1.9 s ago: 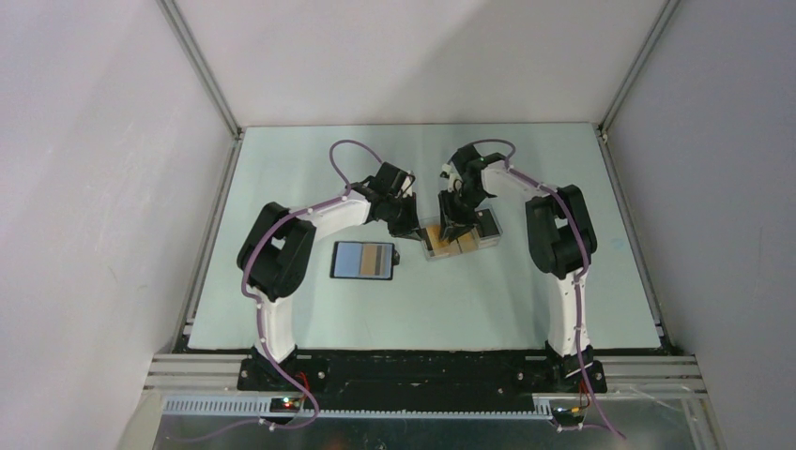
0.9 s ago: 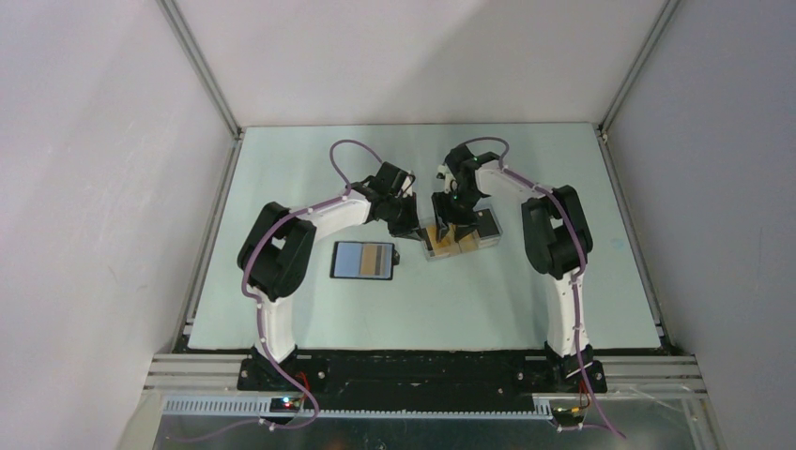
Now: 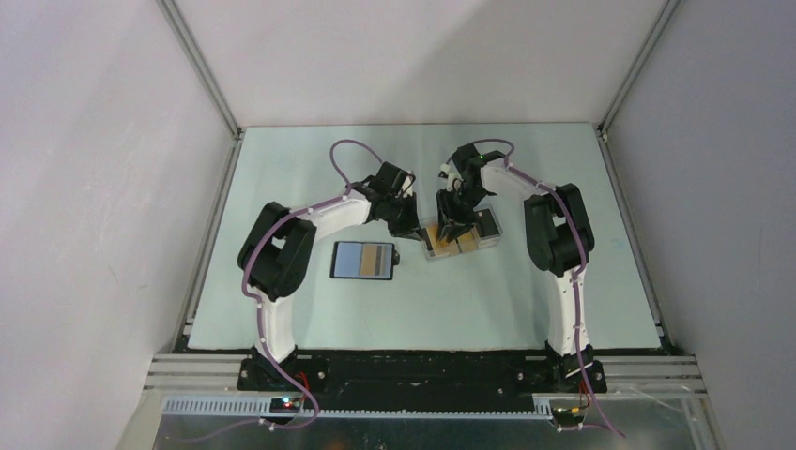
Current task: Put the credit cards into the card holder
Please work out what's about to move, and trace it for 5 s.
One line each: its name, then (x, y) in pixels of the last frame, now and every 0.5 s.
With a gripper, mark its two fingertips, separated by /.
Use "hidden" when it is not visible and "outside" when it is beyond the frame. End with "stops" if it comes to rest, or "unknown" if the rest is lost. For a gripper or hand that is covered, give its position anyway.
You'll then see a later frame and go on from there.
robot's left gripper: (423, 238)/(423, 238) (423, 238)/(423, 238) (423, 238)/(423, 238) (423, 238)/(423, 238) (424, 238)/(424, 238) (424, 238)/(424, 238) (424, 237)/(424, 237) (409, 243)/(409, 243) (408, 232)/(420, 230) (421, 238)/(428, 237) (423, 241)/(430, 240)
robot's right gripper: (438, 240)/(447, 241) (439, 241)/(449, 241) (445, 239)/(448, 239) (454, 237)/(459, 236) (440, 232)/(465, 232) (429, 237)/(437, 239) (436, 235)/(452, 238) (439, 236)/(463, 238) (446, 231)/(472, 232) (447, 230)/(474, 230) (440, 232)/(452, 233)

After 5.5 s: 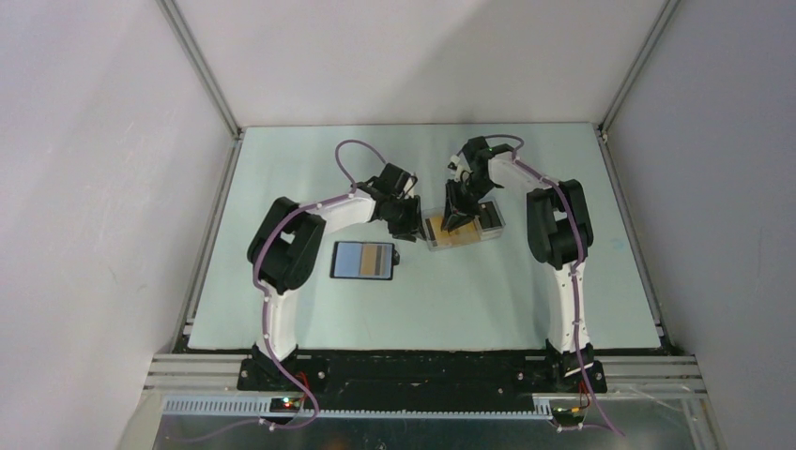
robot's left gripper: (418, 239)/(427, 238) (415, 241)/(423, 240) (419, 239)/(427, 237) (416, 229)/(427, 228) (411, 212)/(424, 209) (407, 202)/(421, 199) (406, 206)/(419, 204) (410, 201)/(425, 197) (426, 221)/(438, 218) (427, 226)/(430, 225) (428, 225)/(430, 224)
robot's right gripper: (442, 229)/(446, 231) (441, 229)/(441, 229) (424, 226)/(424, 226) (426, 227)/(435, 230) (428, 166)/(451, 176) (508, 81)/(514, 101) (510, 121)/(510, 136) (461, 165)/(484, 179) (452, 206)/(468, 212) (449, 222)/(461, 225) (444, 226)/(448, 227)

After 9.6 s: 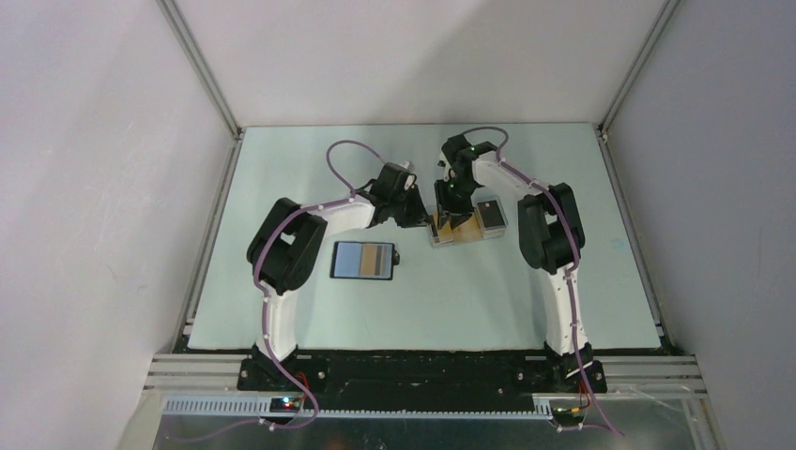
robot's right gripper: (439, 228)/(450, 229) (432, 229)/(453, 228) (435, 227)/(457, 226) (444, 230)/(461, 230) (449, 232)/(449, 232) (455, 231)/(455, 231) (459, 230)/(472, 232) (452, 224)/(467, 227) (443, 223)/(454, 225) stops

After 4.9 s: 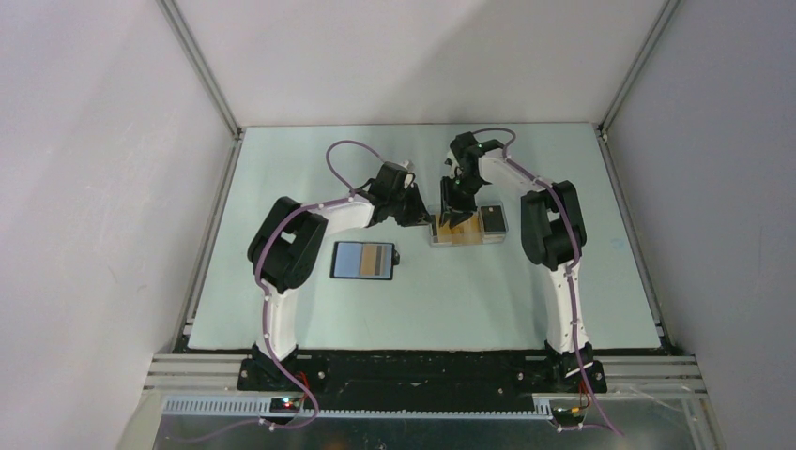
clear plastic card box: (468, 224) (466, 225) (460, 238) stops
black credit card: (493, 219) (491, 220) (486, 231) (486, 231) (486, 222) (475, 210) (466, 206) (465, 206) (464, 207) (458, 209) (453, 211)
robot's left gripper: (431, 222)/(432, 222) (430, 224)/(431, 223) (418, 218)/(434, 218) (435, 197)/(449, 210) (454, 225)/(454, 225) (438, 228)/(454, 228) (413, 194)/(431, 198) (440, 208)/(454, 212) (435, 242)/(448, 242) (453, 255)/(466, 254) (413, 180)/(431, 184)
robot's right gripper: (442, 225)/(451, 227) (449, 225)/(462, 227) (477, 199)/(493, 206) (495, 206)/(512, 217) (495, 206)/(512, 217) (495, 206)/(512, 216) (496, 205)/(514, 215) (477, 215)/(494, 226) (458, 203)/(473, 215) (451, 193)/(467, 202) (482, 168)/(502, 177)

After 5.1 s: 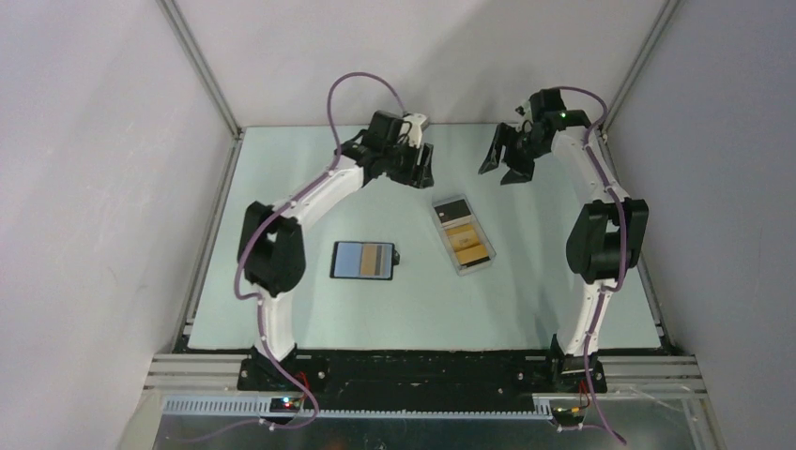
black credit card: (453, 211) (453, 211) (454, 209) (438, 226) (445, 235) (445, 236) (445, 236) (443, 236) stops
robot's left gripper: (415, 177)/(433, 183) (432, 193)/(446, 201) (445, 202)/(445, 202) (429, 226)/(429, 226) (424, 249)/(438, 245) (429, 245)/(439, 241) (429, 235)/(438, 231) stops
robot's right gripper: (481, 172)/(501, 182) (481, 196)/(501, 205) (479, 203)/(499, 211) (468, 214)/(487, 221) (456, 225)/(467, 229) (455, 232)/(461, 234) (454, 237)/(455, 237) (452, 237)/(453, 237) (451, 234)/(452, 235) (443, 228)/(444, 228) (440, 227)/(444, 229)

